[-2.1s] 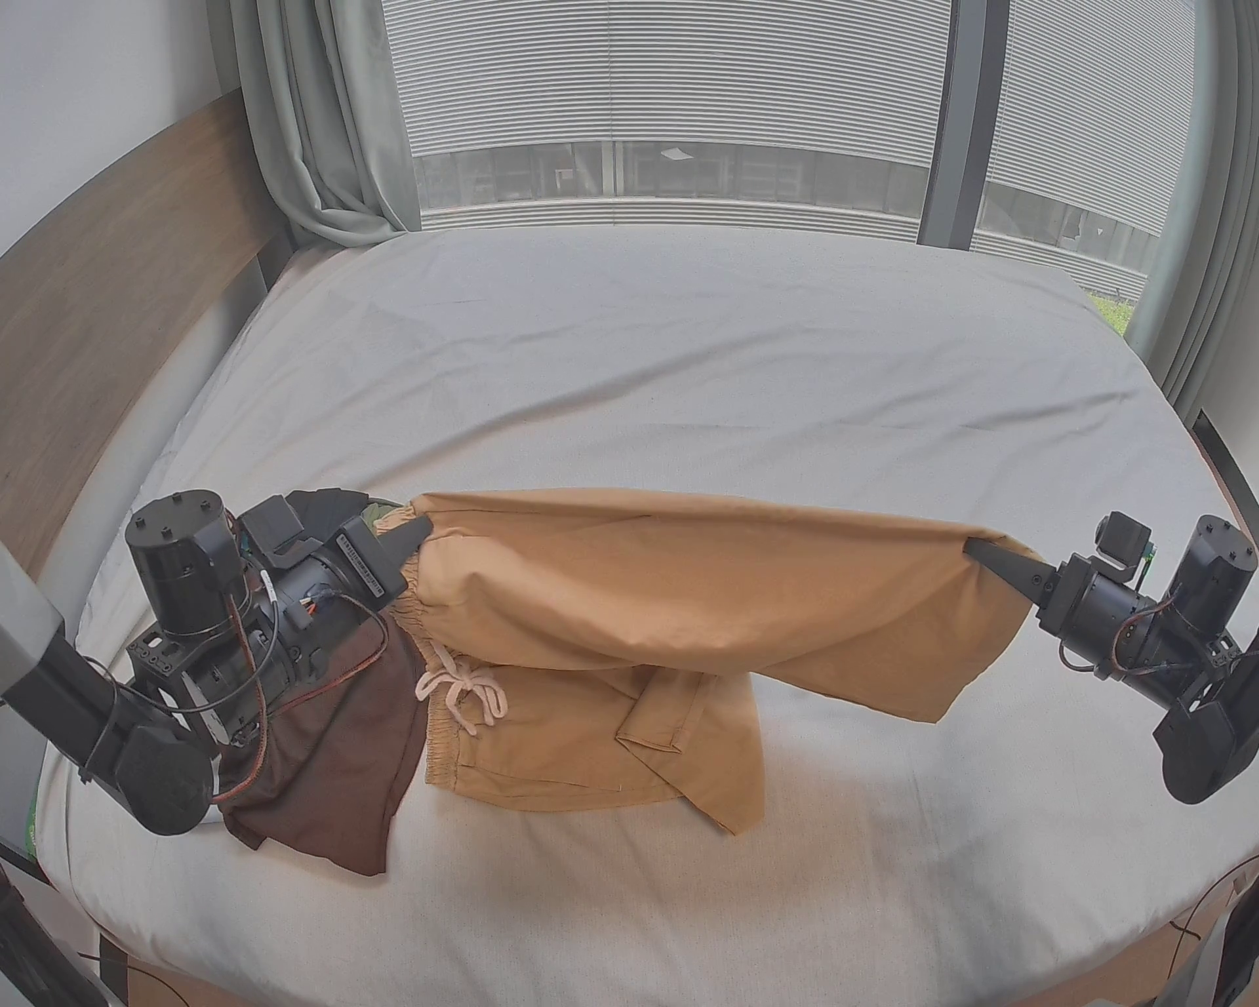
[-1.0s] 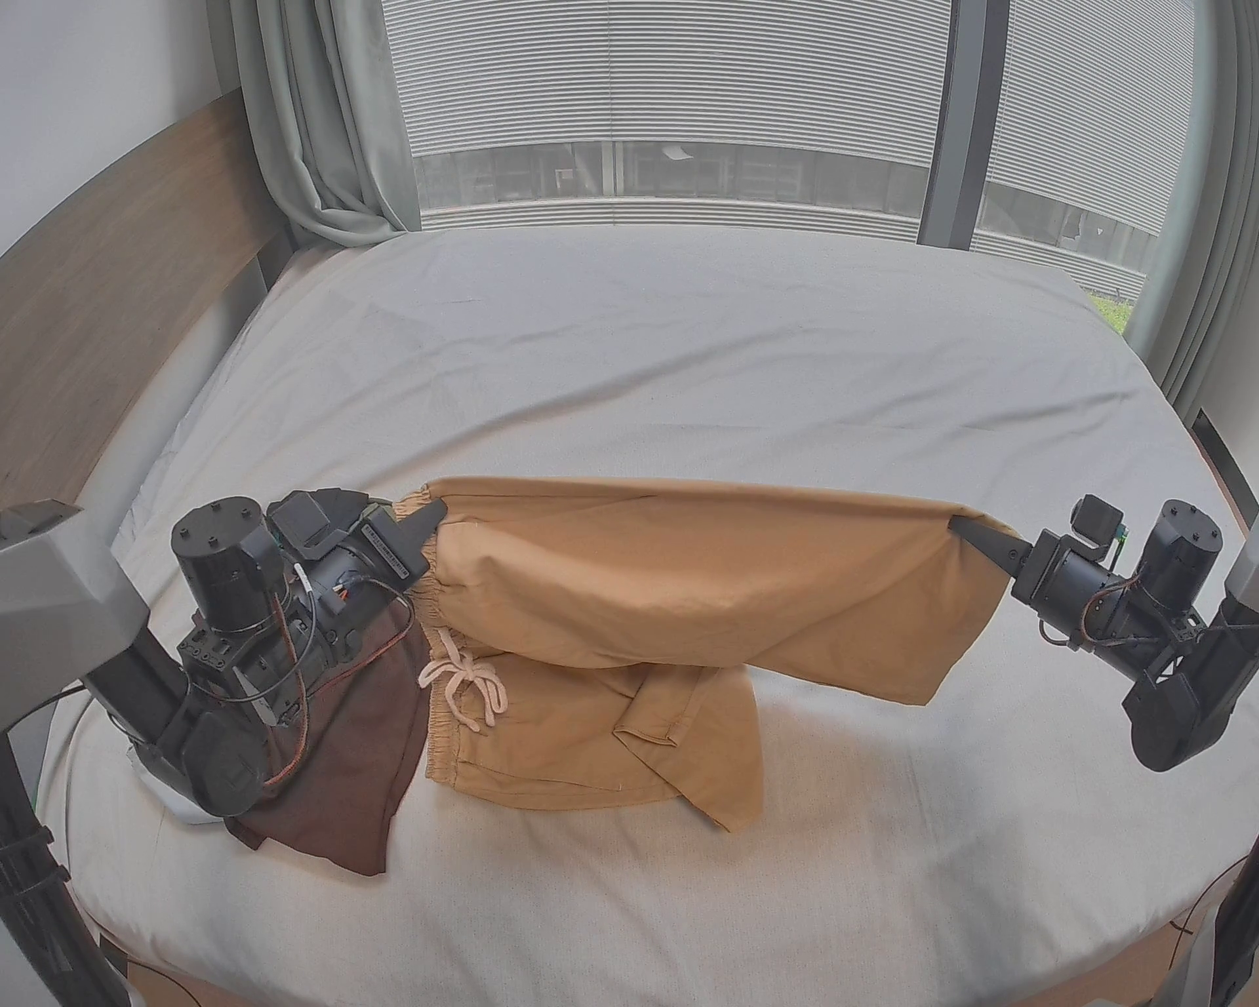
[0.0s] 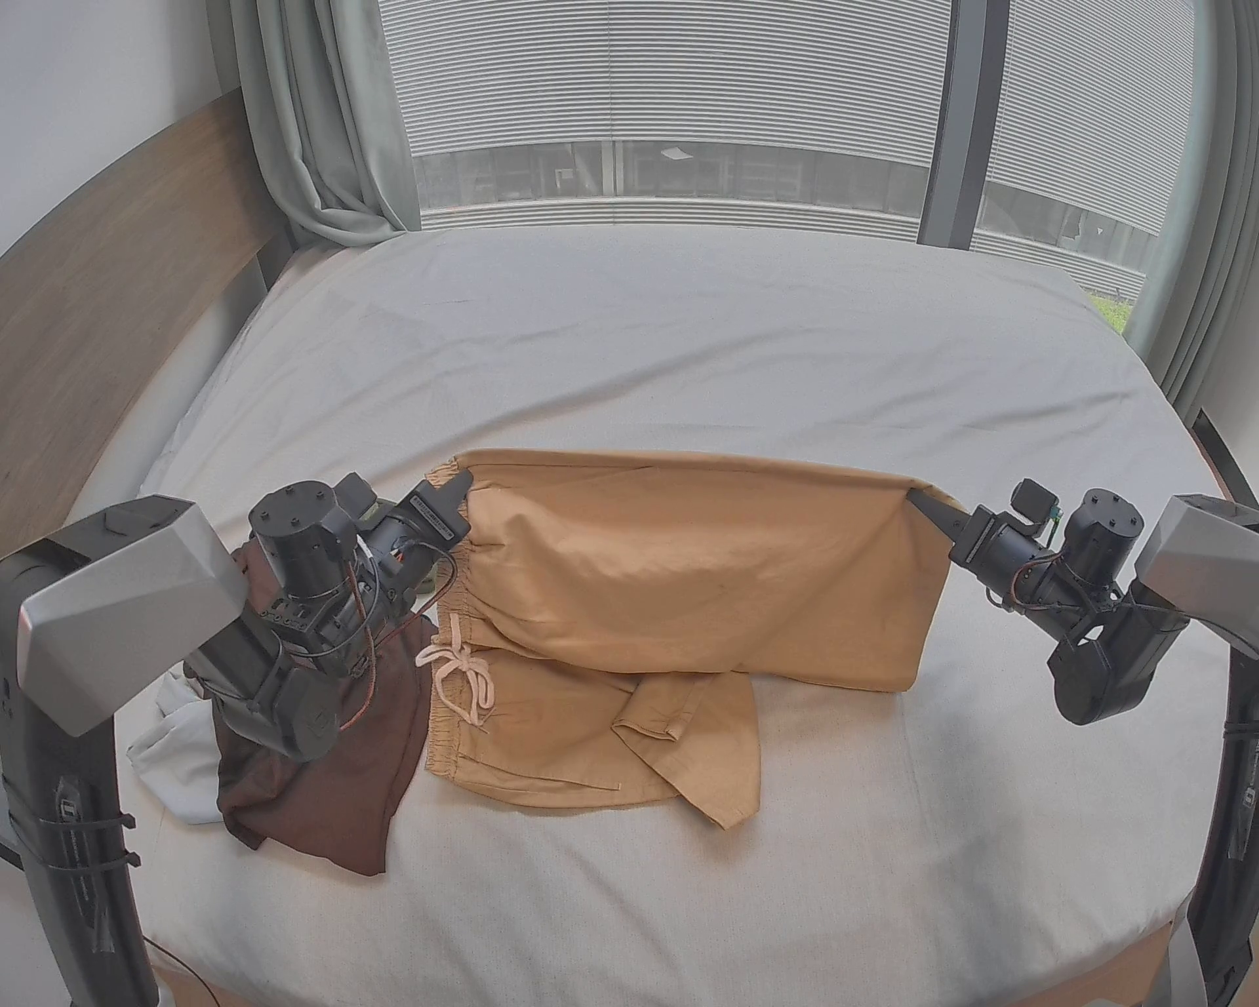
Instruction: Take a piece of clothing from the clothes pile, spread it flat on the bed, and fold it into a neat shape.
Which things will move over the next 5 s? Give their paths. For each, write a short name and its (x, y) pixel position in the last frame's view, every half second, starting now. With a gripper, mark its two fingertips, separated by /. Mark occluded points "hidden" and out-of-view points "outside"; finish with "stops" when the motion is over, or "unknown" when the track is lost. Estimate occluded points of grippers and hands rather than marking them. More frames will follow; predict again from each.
tan drawstring shorts: (669, 614) (669, 614) (665, 618) (649, 649) stops
robot's left gripper: (463, 477)/(466, 474) (467, 474)/(470, 471) (464, 484)/(467, 481) (446, 501)/(493, 462) (442, 535)/(495, 491) (431, 619)/(492, 589) (430, 635)/(494, 610) stops
robot's right gripper: (916, 491)/(917, 492) (900, 494)/(902, 494) (890, 485)/(892, 486) (877, 471)/(910, 489) (859, 531)/(899, 545) (756, 616)/(804, 613) (690, 695)/(747, 687) (652, 719)/(710, 717) (639, 723)/(699, 724) (632, 712)/(692, 717) (645, 719)/(664, 721)

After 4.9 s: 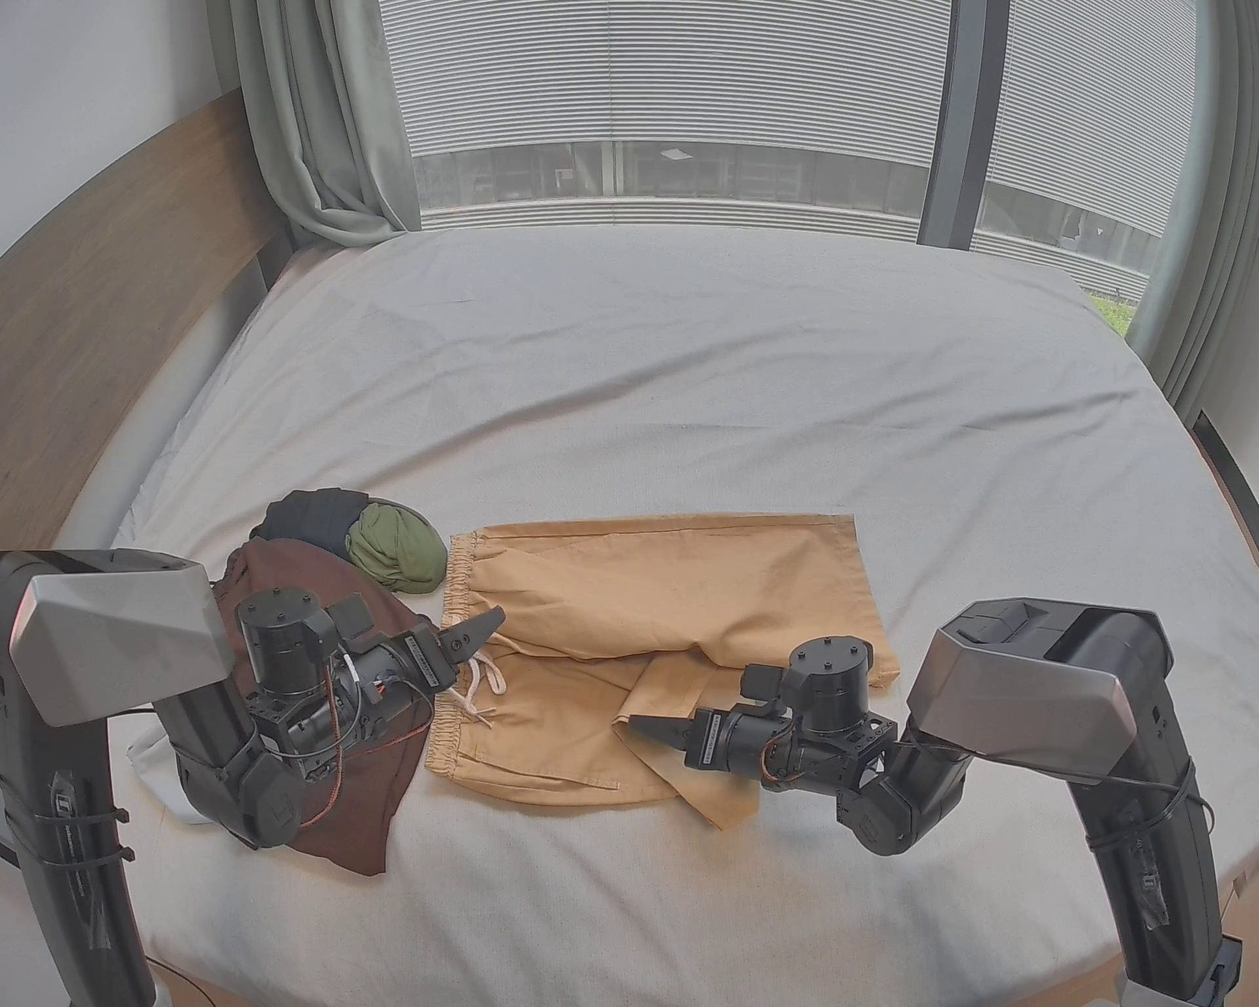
robot's right gripper: (633, 715)/(675, 720) (689, 713)/(692, 714) (727, 704)/(730, 705) (637, 710)/(700, 725) (628, 696)/(675, 709) (677, 707)/(681, 708) (790, 666)/(794, 667) (841, 645)/(844, 646) (862, 626)/(865, 627) (882, 627)/(885, 628) (868, 627)/(926, 646)

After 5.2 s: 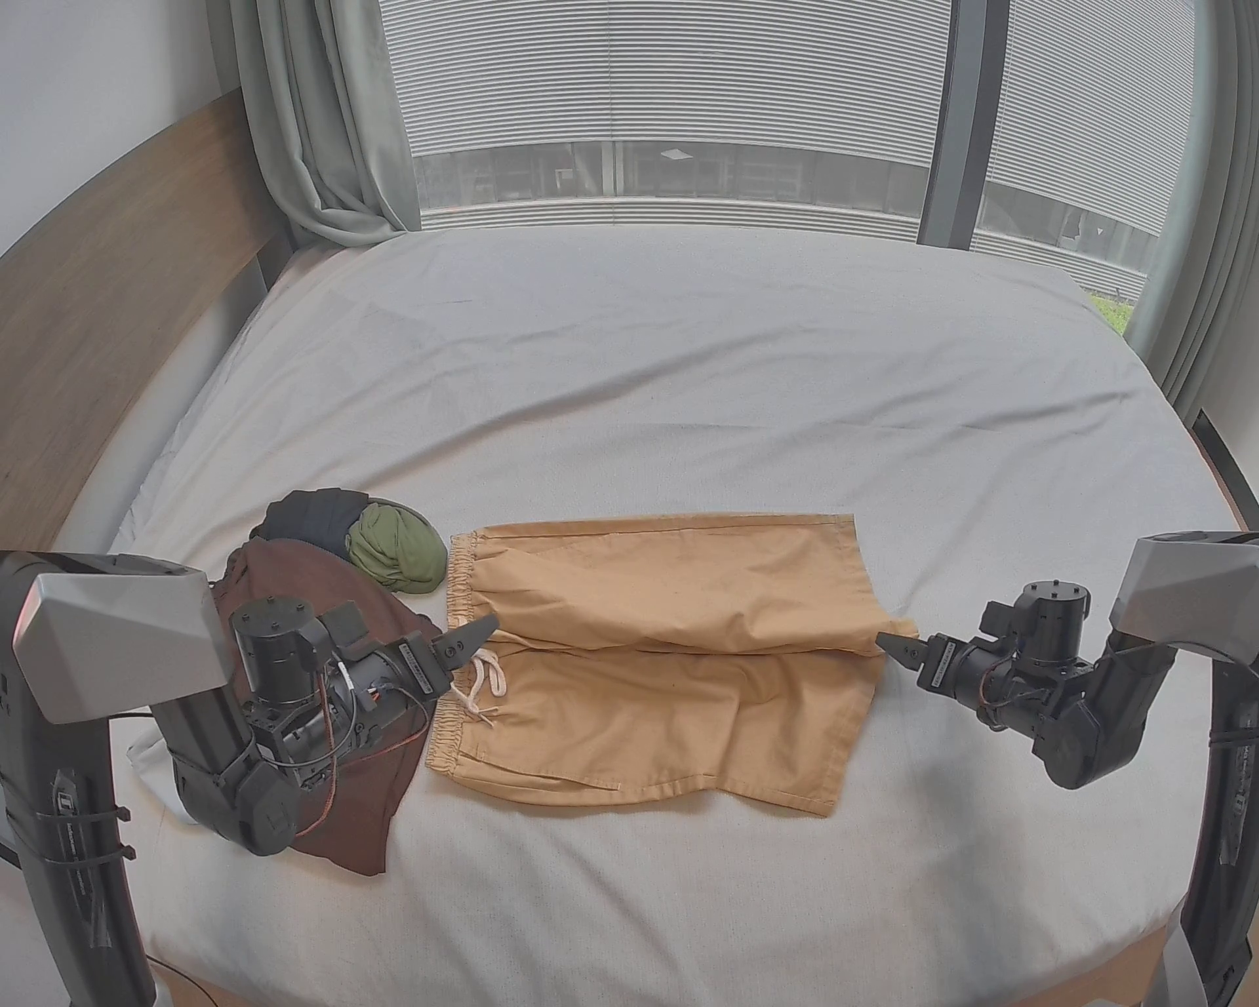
robot's left gripper: (430, 641)/(493, 618) (422, 688)/(484, 666) (420, 729)/(481, 706) (418, 752)/(478, 729) (436, 753)/(466, 742) (449, 750)/(454, 748) (449, 749)/(454, 748) (449, 749)/(454, 747) (449, 748)/(454, 746) (449, 747)/(454, 746) (465, 771)/(471, 770)
robot's right gripper: (881, 635)/(939, 653) (865, 659)/(919, 677) (863, 667)/(917, 686) (865, 670)/(918, 689) (864, 674)/(917, 693) (847, 714)/(901, 730) (801, 781)/(858, 791) (783, 792)/(840, 806) (812, 801)/(816, 802) (836, 803)/(839, 803) (898, 817)/(901, 817)

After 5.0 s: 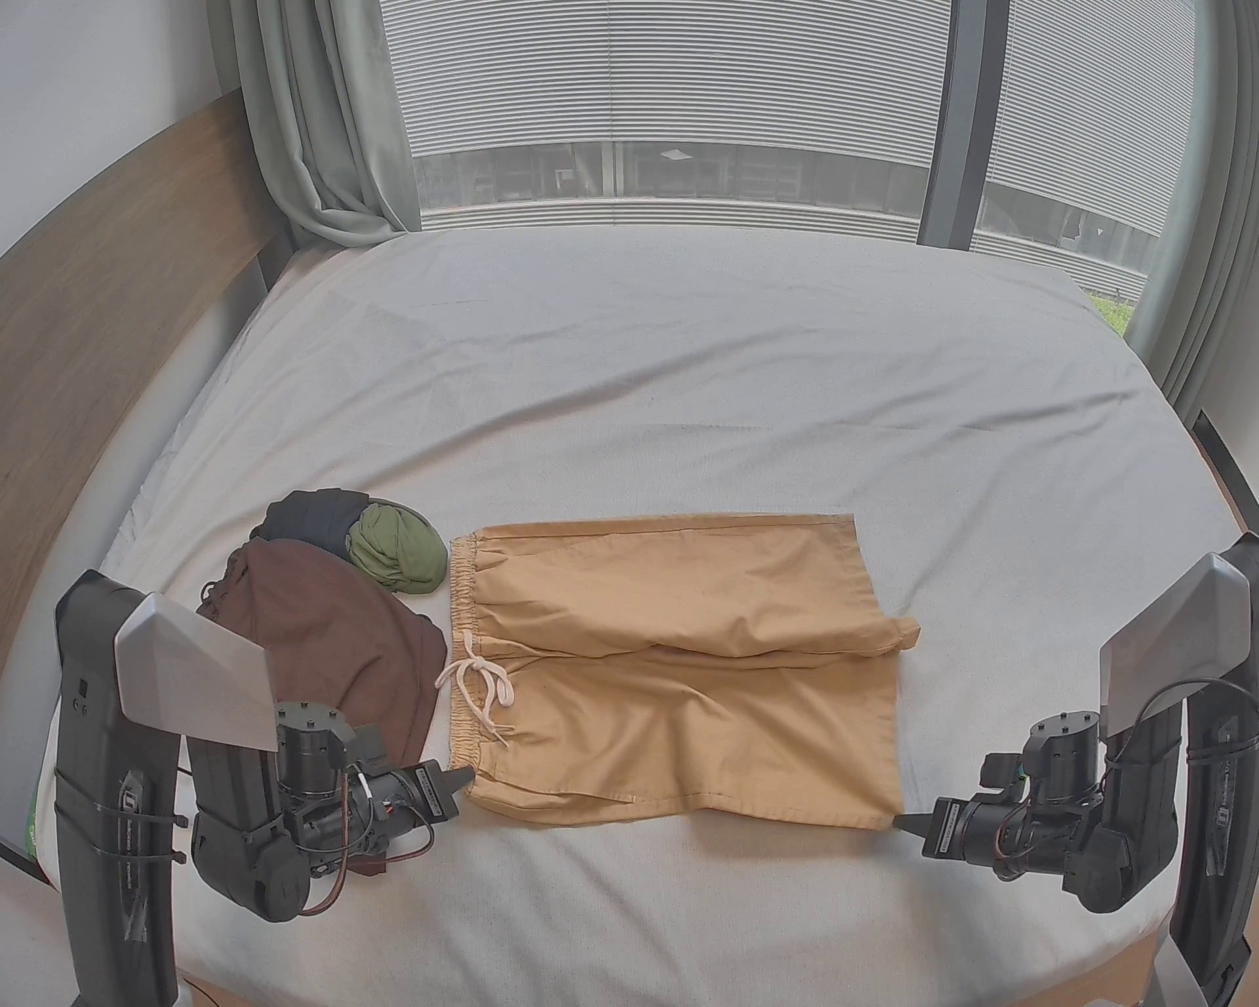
tan drawstring shorts: (677, 671) (681, 694) (681, 700) (681, 712) (681, 714) (681, 714) (681, 714) (682, 717) (684, 727) (685, 725) (683, 709)
robot's left gripper: (465, 771)/(471, 770) (446, 806)/(451, 805) (440, 809)/(445, 809) (424, 823)/(430, 823) (425, 831)/(430, 831) (427, 832)/(432, 832) (427, 832)/(432, 832) (431, 833)/(436, 833) (429, 847)/(434, 847) (429, 845)/(434, 845) (439, 777)/(444, 775)
robot's right gripper: (898, 817)/(901, 817) (909, 849)/(912, 849) (900, 864)/(903, 864) (909, 879)/(913, 879) (907, 878)/(916, 877) (868, 870)/(933, 864) (867, 886)/(903, 883) (891, 883)/(895, 883) (910, 895)/(914, 894) (913, 866)/(916, 866) (914, 808)/(917, 808)

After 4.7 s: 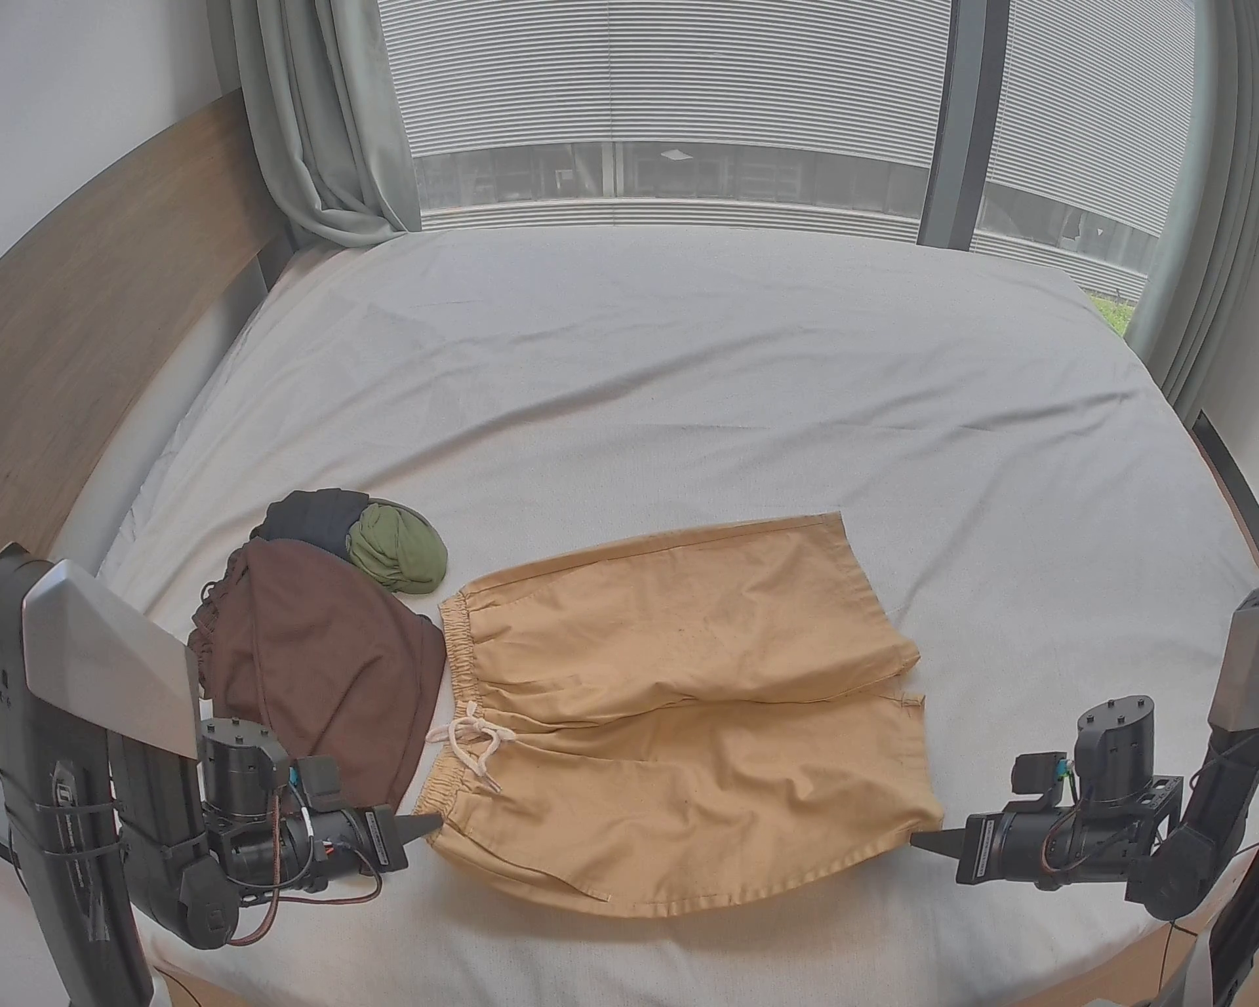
tan drawstring shorts: (685, 720) (681, 701) (678, 683) (675, 665) (676, 646) (685, 633) (696, 625) (704, 618) (702, 620) (698, 620) (692, 623)
robot's left gripper: (433, 820)/(438, 820) (450, 742)/(454, 740) (435, 696)/(439, 694) (422, 676)/(426, 673) (421, 669)/(425, 666) (415, 651)/(419, 648) (420, 645)/(424, 641) (428, 645)/(432, 642) (432, 625)/(435, 621) (437, 617)/(441, 613) (438, 616)/(442, 613)
robot's right gripper: (915, 837)/(918, 836) (906, 788)/(909, 788) (918, 754)/(921, 755) (923, 715)/(925, 716) (921, 647)/(924, 648) (934, 583)/(936, 585) (924, 530)/(927, 532) (920, 489)/(922, 491) (901, 490)/(904, 493) (880, 485)/(883, 487) (869, 495)/(872, 497)

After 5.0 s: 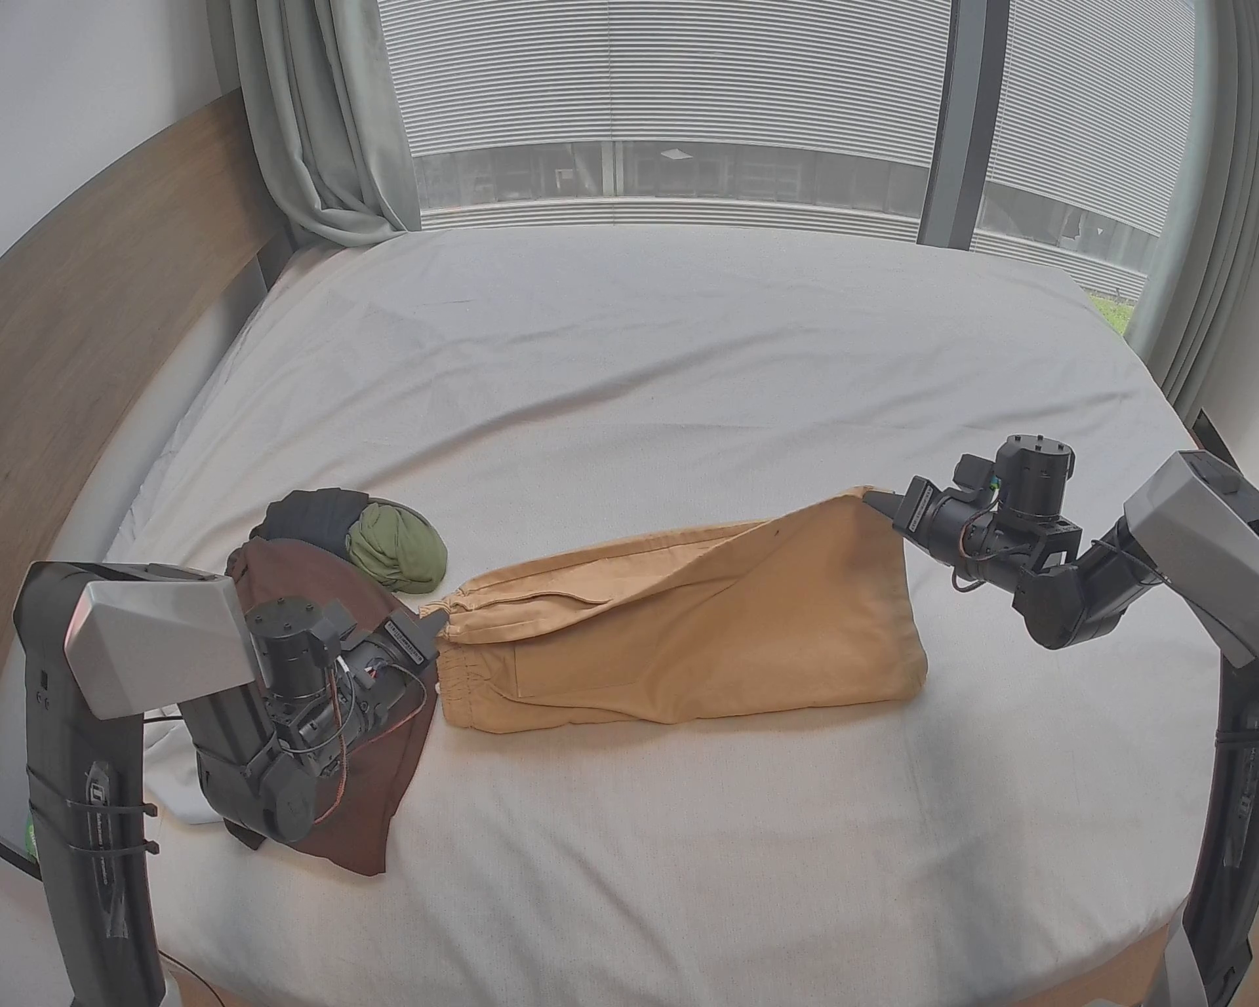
robot's left gripper: (438, 616)/(442, 613) (424, 616)/(447, 593) (401, 609)/(448, 560) (411, 615)/(461, 573) (395, 639)/(470, 657) (383, 665)/(459, 692) (384, 668)/(460, 695) (385, 668)/(460, 695) (386, 670)/(461, 696) stops
robot's right gripper: (869, 495)/(872, 497) (850, 486)/(871, 500) (836, 487)/(883, 517) (856, 545)/(905, 577) (872, 600)/(919, 627) (841, 678)/(891, 699) (828, 691)/(876, 716) (818, 667)/(863, 696) (798, 643)/(843, 671) (788, 641)/(831, 671) (806, 664)/(809, 666)

